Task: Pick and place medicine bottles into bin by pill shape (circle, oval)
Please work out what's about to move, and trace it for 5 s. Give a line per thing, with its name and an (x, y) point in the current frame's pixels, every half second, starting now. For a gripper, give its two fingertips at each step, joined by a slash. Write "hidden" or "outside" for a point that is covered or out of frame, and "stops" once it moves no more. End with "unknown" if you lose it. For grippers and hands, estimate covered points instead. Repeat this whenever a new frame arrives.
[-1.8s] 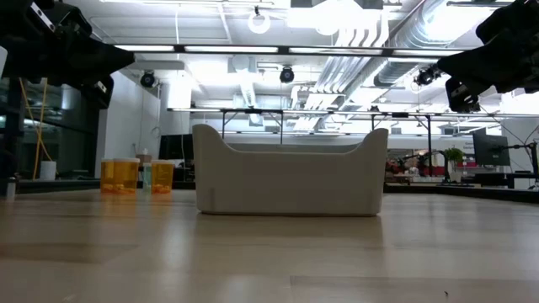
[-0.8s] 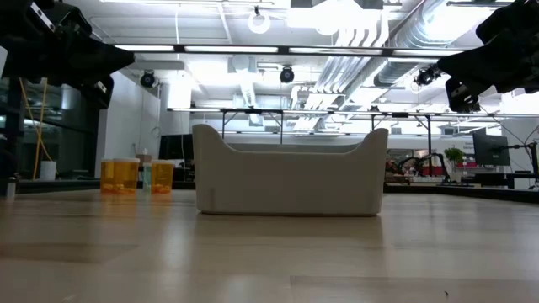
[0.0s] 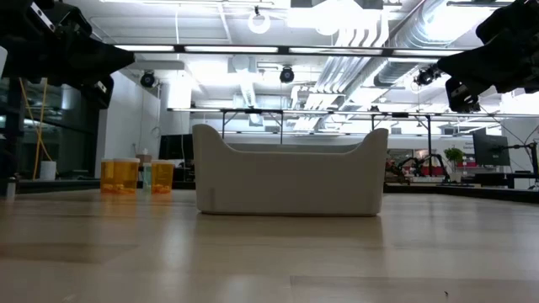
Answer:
orange pill bottle: (126, 176) (126, 176) (126, 176) (126, 176) (126, 176) (126, 176) (126, 176) (126, 176) (134, 172) (173, 154) (212, 136)
robot's left gripper: (133, 58)/(133, 58) (134, 54)/(134, 54) (168, 56)/(171, 54) (149, 120)/(156, 118) (140, 139)/(140, 138) (138, 151)/(127, 152) (135, 158)/(122, 161) (130, 166)/(117, 169) (129, 165)/(120, 167) (147, 135)/(140, 133) (201, 90)/(196, 88)

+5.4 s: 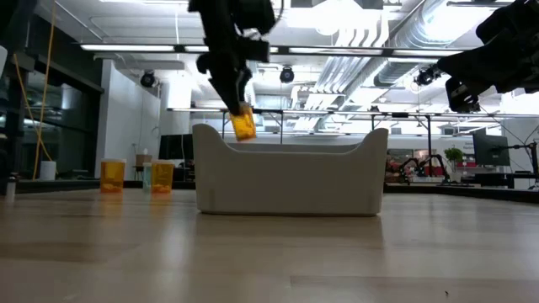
robot's left gripper: (239, 115)/(235, 115) (239, 146)/(234, 147) (239, 152)/(233, 152) (239, 152)/(234, 152) (239, 152)/(234, 152) (239, 152)/(234, 152) (239, 152)/(234, 152) (239, 152)/(234, 152) (237, 162)/(232, 162) (236, 162)/(231, 164) (239, 149)/(232, 152)

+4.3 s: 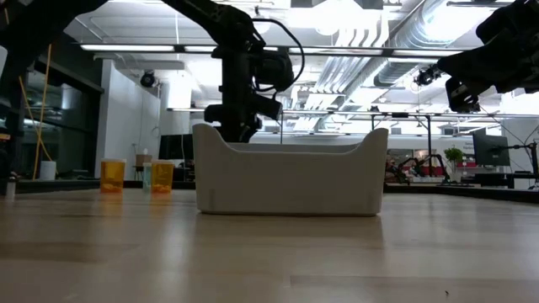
robot's left gripper: (238, 163)/(233, 164) (236, 158)/(230, 161) (243, 122)/(238, 121) (257, 52)/(258, 40) (223, 47)/(224, 30) (220, 45)/(221, 27) (220, 42)/(221, 25) stops
robot's right gripper: (440, 65)/(440, 65) (440, 65)/(440, 65) (440, 65)/(440, 65) (440, 65)/(440, 65) (440, 65)/(440, 65) (440, 65)/(440, 65) (440, 65)/(440, 65) (421, 67)/(421, 67) (420, 33)/(419, 34) outside/(386, 11) outside/(363, 16)

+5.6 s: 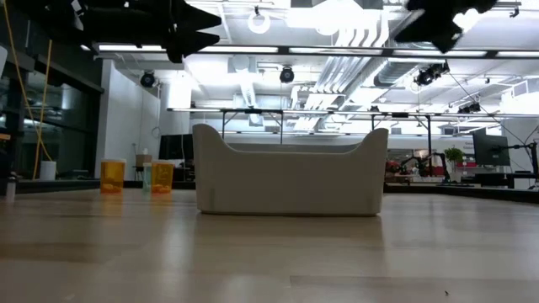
robot's right gripper: (412, 9)/(401, 39) outside outside outside outside outside outside outside outside outside/(530, 23) (367, 41)/(361, 46)

